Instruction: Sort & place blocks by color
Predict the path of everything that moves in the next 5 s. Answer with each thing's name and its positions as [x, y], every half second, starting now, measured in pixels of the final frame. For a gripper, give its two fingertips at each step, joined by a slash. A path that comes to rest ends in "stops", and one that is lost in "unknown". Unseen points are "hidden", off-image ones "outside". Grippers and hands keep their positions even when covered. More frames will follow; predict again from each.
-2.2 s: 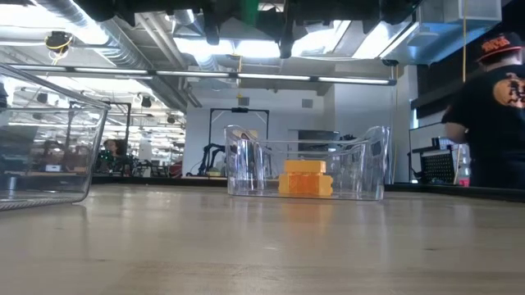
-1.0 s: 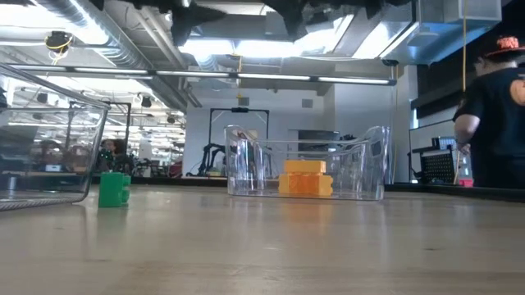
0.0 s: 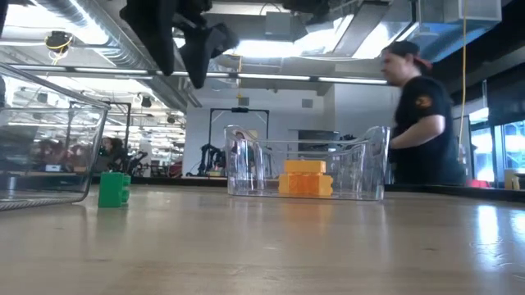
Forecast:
green block: [114, 189] [114, 189] [114, 189] [114, 189] [107, 189] [94, 189] [97, 189] [99, 189] stops
robot's left gripper: [199, 86]/[172, 75] [164, 94]/[129, 80] [179, 121]/[150, 107] [168, 130]/[176, 114] [124, 159]/[137, 148] [113, 175]/[120, 171] [150, 182]/[154, 185] [154, 150]/[152, 139] [100, 166]/[97, 164] [91, 164]/[83, 162] [102, 168]/[94, 167]
robot's right gripper: outside/[283, 6] outside/[285, 11] outside/[285, 12] outside/[286, 17] outside/[286, 17] outside/[287, 19] stops

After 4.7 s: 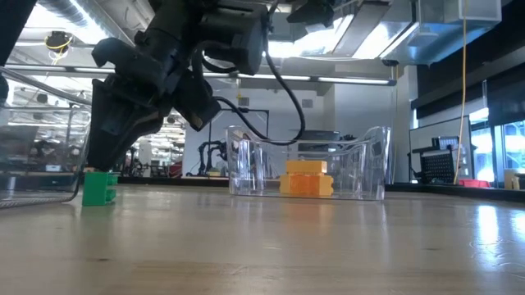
green block: [99, 188] [103, 188] [139, 187] [162, 188] [176, 189] stops
clear bin with blue blocks: [39, 142] [40, 142] [40, 142] [40, 142] [40, 142] [45, 133] [52, 120] [51, 125] [48, 138] [46, 142] [44, 142]
blue block: hidden hidden hidden hidden hidden hidden [20, 165] [22, 167] [20, 183] [18, 187] [15, 186]
robot's left gripper: [101, 168]/[93, 166] [110, 172]/[103, 174] [143, 174]/[139, 181] [155, 175]/[151, 180] [183, 132]/[170, 130] [190, 166]/[161, 170] [203, 170]/[175, 175] [207, 166]/[182, 172] [235, 138]/[215, 145] [208, 165]/[186, 171] [194, 170]/[167, 173]

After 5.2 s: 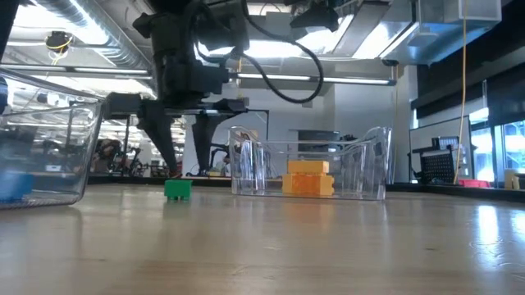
green block: [178, 189] [170, 189] [173, 188] [183, 129] [219, 24] hidden hidden [259, 2] [279, 6] [325, 13] [349, 17]
robot's left gripper: [203, 168]/[177, 173] [191, 180]/[162, 182] [187, 192]/[162, 194] [189, 145]/[178, 145] outside outside outside outside outside outside outside
robot's right gripper: [284, 4]/[290, 26] [284, 3]/[290, 26] [284, 2]/[290, 25] [284, 2]/[290, 25] [283, 10]/[286, 32] outside/[261, 13] outside/[248, 7] outside/[248, 4] outside/[259, 7] [317, 13]/[316, 24] [339, 14]/[338, 26]

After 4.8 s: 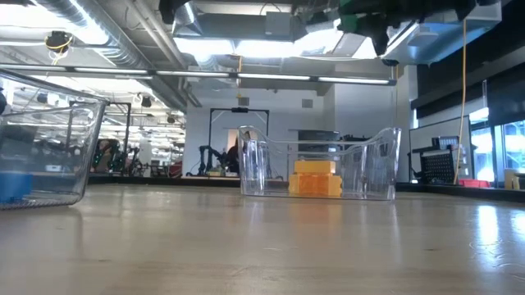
green block: [349, 16] [343, 44] [333, 88] [322, 133] [315, 153] hidden hidden hidden hidden hidden hidden
robot's right gripper: [337, 13]/[336, 25] [335, 20]/[335, 32] [306, 97]/[313, 101] [315, 156]/[320, 157] [318, 160]/[319, 160] [315, 170]/[316, 168] [310, 139]/[315, 144] [320, 52]/[322, 74] outside/[329, 9] outside/[328, 7] outside/[329, 5]

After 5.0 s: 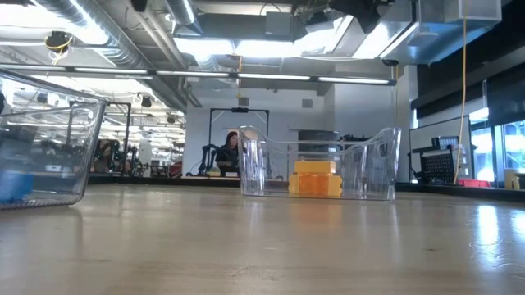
robot's left gripper: outside [141, 0]/[141, 0] [141, 53]/[141, 53] [140, 78]/[140, 78] stops
robot's right gripper: outside/[329, 5] outside/[329, 5] outside/[329, 6] outside/[330, 7] outside/[355, 2] outside [423, 3]/[423, 3] [421, 21]/[421, 21] [422, 21]/[422, 21] [423, 53]/[423, 53] [432, 67]/[432, 67]

